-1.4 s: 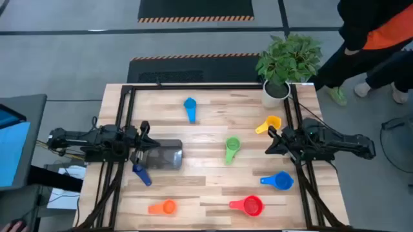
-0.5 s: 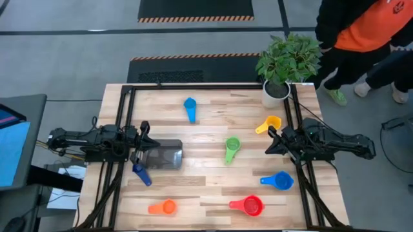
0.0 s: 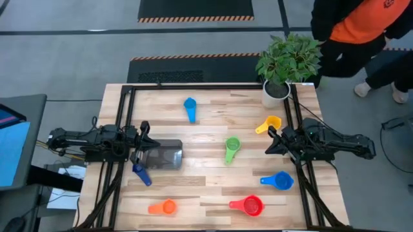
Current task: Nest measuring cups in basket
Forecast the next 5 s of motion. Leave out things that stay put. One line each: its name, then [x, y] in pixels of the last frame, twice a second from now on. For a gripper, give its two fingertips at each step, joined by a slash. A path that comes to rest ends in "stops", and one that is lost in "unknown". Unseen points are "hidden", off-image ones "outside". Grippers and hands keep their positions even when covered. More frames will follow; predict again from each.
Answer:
robot's left gripper: [160, 145]/[160, 145] [160, 145]/[160, 145] [161, 143]/[161, 143] [161, 134]/[161, 134] [160, 137]/[160, 137] [151, 134]/[151, 134] [158, 134]/[158, 134] [180, 138]/[180, 138] [187, 127]/[187, 127] [186, 124]/[187, 130] [185, 126]/[186, 133]
robot's right gripper: [266, 153]/[265, 152] [266, 153]/[265, 152] [266, 153]/[265, 152] [266, 153]/[265, 152] [270, 151]/[269, 149] [287, 150]/[286, 148] [269, 159]/[267, 158] [260, 180]/[258, 179] [246, 167]/[245, 166] [240, 162]/[239, 157] [239, 171]/[239, 165]

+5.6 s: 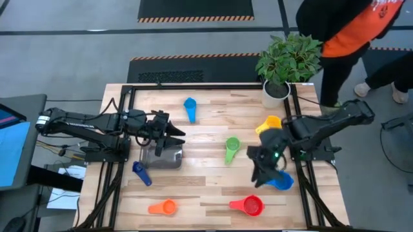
red measuring cup: [248, 206] [248, 206] [248, 206] [248, 206] [249, 208] [252, 216] stops
robot's left gripper: [185, 136]/[185, 143] [180, 142]/[178, 149] [182, 144]/[182, 152] [189, 158]/[190, 168] [195, 168]/[196, 177] [195, 172]/[195, 181] [196, 171]/[196, 180] [196, 170]/[196, 179] [180, 164]/[181, 174] [172, 161]/[173, 170] [173, 160]/[174, 169]
robot's right gripper: [257, 192]/[254, 186] [256, 210]/[255, 206] [258, 203]/[257, 198] [262, 194]/[262, 187] [253, 196]/[253, 190] [253, 206]/[253, 199] [245, 206]/[246, 200] [249, 206]/[250, 200] [259, 211]/[261, 206] [256, 212]/[258, 206] [258, 206]/[260, 199]

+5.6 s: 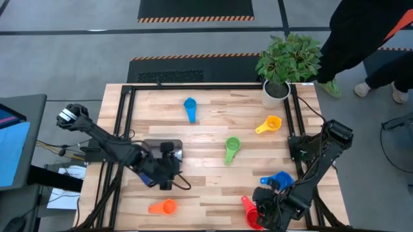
red measuring cup: [254, 215] [254, 215] [254, 215] [250, 210] [242, 185] [213, 160] [180, 149] [164, 156] [162, 156] [161, 155] [160, 150]
robot's left gripper: [182, 162]/[182, 171] [184, 162]/[184, 171] [185, 162]/[185, 170] [186, 162]/[186, 171] [181, 162]/[181, 171] [161, 152]/[160, 161] [147, 147]/[145, 156] [146, 145]/[145, 154] [145, 144]/[144, 153] [146, 143]/[144, 152] [146, 141]/[145, 150]
robot's right gripper: [256, 209]/[258, 202] [259, 213]/[261, 207] [259, 212]/[261, 206] [255, 205]/[255, 204] [248, 175]/[248, 175] [213, 154]/[213, 154] [182, 146]/[182, 145] [166, 151]/[166, 151] [166, 148]/[166, 148] [165, 150]/[165, 150] [165, 146]/[165, 146]

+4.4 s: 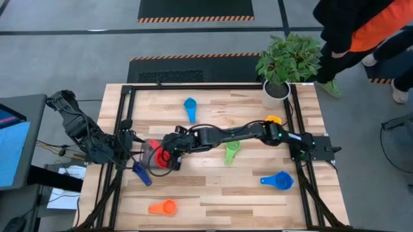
robot's right gripper: [165, 150]/[165, 150] [165, 147]/[165, 147] [168, 149]/[168, 148] [169, 149]/[169, 149] [167, 151]/[167, 151] [167, 151]/[168, 150] [168, 152]/[169, 149] [168, 152]/[169, 149] [165, 152]/[167, 148] [194, 146]/[195, 142] [233, 170]/[234, 167]

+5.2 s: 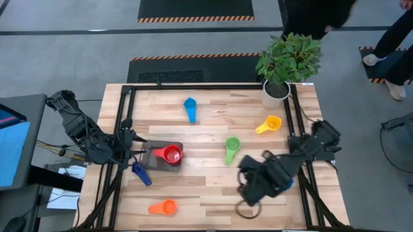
large blue measuring cup: [279, 180] [279, 180] [279, 180] [278, 181] [267, 181] [241, 177] [219, 172] [218, 172] [212, 172] [205, 172] [203, 171]
robot's left gripper: [148, 142]/[147, 151] [160, 139]/[161, 148] [178, 141]/[179, 150] [185, 148]/[186, 157] [187, 150]/[187, 159] [188, 149]/[188, 159] [189, 148]/[189, 158] [190, 148]/[189, 157] [190, 148]/[189, 157] [189, 148]/[188, 157] [190, 145]/[192, 153]
robot's right gripper: [249, 173]/[251, 170] [278, 179]/[280, 177] [288, 184]/[290, 182] [281, 181]/[282, 181] [268, 188]/[268, 188] [237, 179]/[237, 179] [220, 177]/[220, 176] [236, 169]/[236, 169] [227, 176]/[227, 175] [229, 173]/[230, 172] [237, 162]/[238, 161]

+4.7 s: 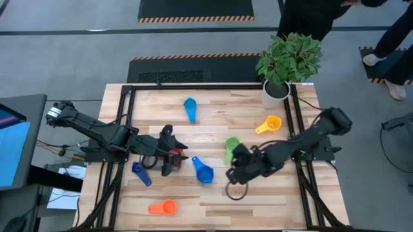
robot's left gripper: [188, 148]/[188, 157] [196, 143]/[196, 152] [210, 159]/[208, 168] [213, 163]/[213, 171] [209, 165]/[209, 173] [210, 176]/[207, 185] [207, 174]/[204, 181] [204, 176]/[201, 184] stops
robot's right gripper: [231, 165]/[232, 164] [239, 164]/[240, 162] [252, 161]/[253, 161] [256, 168]/[256, 167] stops

